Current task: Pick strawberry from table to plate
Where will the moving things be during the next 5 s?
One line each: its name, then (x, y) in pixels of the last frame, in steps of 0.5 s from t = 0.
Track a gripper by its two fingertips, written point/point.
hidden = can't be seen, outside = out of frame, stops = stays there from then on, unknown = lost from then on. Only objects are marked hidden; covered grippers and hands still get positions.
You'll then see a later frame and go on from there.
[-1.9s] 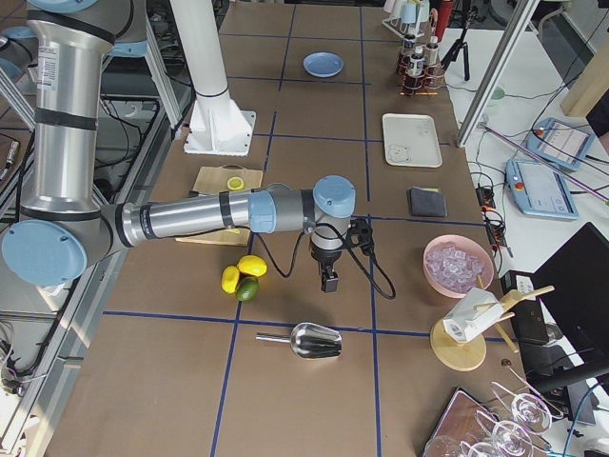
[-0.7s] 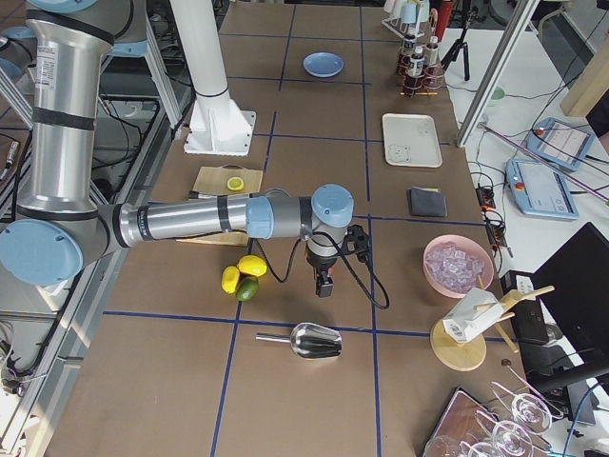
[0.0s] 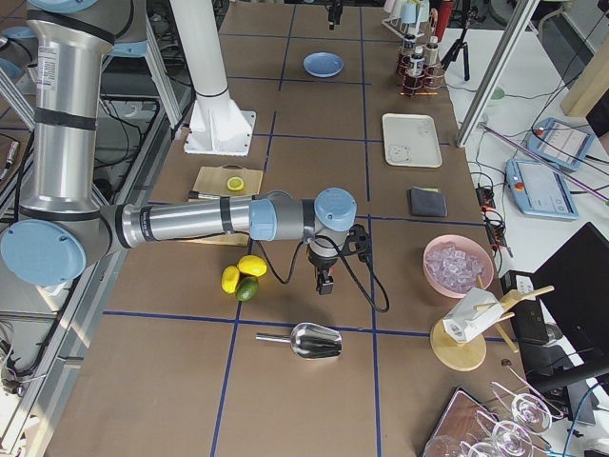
blue plate: (324, 65) (324, 65) (326, 66) (330, 69) (334, 72) (328, 93) (319, 120) (314, 136) stops
robot's left gripper: (336, 27)/(331, 32) (330, 46)/(326, 50) (328, 55)/(326, 58) (328, 57)/(328, 58) (335, 59)/(335, 59) (327, 95)/(327, 95) (314, 119)/(314, 119) (311, 124)/(311, 124) (312, 117)/(313, 122) stops
robot's right gripper: (314, 258)/(320, 288) (313, 255)/(319, 286) (313, 255)/(319, 286) (313, 255)/(319, 286) (314, 253)/(320, 283) (314, 251)/(321, 281) (314, 249)/(321, 279) (314, 247)/(321, 278) (315, 245)/(321, 274) (321, 245)/(324, 271) (329, 257)/(332, 282)

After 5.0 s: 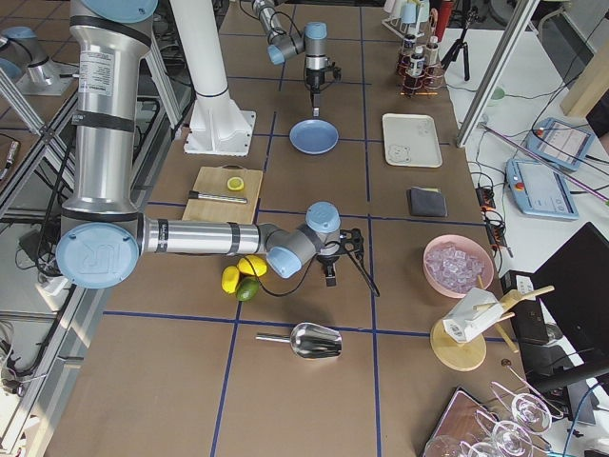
robot's left gripper: (314, 113)/(315, 118) (314, 113)/(316, 118) (314, 113)/(315, 118) (314, 113)/(316, 118) (314, 108)/(315, 112) (315, 85)/(316, 88) (320, 74)/(322, 77) (320, 73)/(322, 76) (320, 74)/(322, 77) (320, 74)/(322, 77) (324, 65)/(321, 71)
robot's right gripper: (329, 257)/(332, 282) (329, 257)/(332, 282) (328, 264)/(330, 279) (328, 250)/(329, 258) (323, 183)/(323, 191) (315, 137)/(313, 144) (317, 127)/(315, 133) (320, 133)/(318, 139) (319, 135)/(317, 142) (318, 125)/(312, 142) (325, 131)/(318, 151)

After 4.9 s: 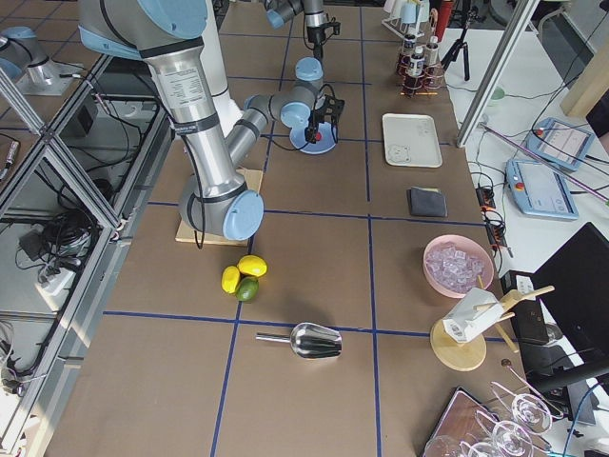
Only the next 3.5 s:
robot's left gripper: (321, 70)/(319, 75) (335, 42)/(329, 49) (347, 6)/(338, 15) outside stops
robot's right gripper: (321, 125)/(314, 144) (334, 160)/(330, 183) (338, 217)/(340, 245) (330, 251)/(335, 282) (327, 260)/(332, 292) stops

